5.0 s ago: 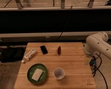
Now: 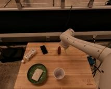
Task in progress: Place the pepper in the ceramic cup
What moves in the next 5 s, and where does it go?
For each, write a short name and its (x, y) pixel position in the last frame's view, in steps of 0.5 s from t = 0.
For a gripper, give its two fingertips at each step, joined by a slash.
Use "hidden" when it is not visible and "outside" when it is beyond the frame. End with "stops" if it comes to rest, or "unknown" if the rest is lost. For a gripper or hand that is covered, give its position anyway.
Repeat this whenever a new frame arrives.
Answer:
robot's right gripper: (67, 54)/(60, 46) (66, 54)/(58, 47) (65, 55)/(57, 48) (64, 55)/(56, 49) (64, 56)/(56, 51) (64, 57)/(56, 51) (63, 57)/(57, 53) (61, 56)/(59, 55) (62, 54)/(61, 54) (62, 54)/(61, 53) (64, 54)/(62, 53)

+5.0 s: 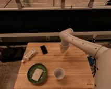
robot's right gripper: (64, 54)/(62, 53) (65, 55)/(64, 54) (66, 56)/(64, 56) (66, 59)/(64, 58) (66, 62)/(64, 62) (65, 65)/(64, 65) (64, 68)/(63, 67) (64, 70)/(62, 69) (64, 71)/(62, 71) (64, 72)/(62, 71) (63, 72)/(62, 72)

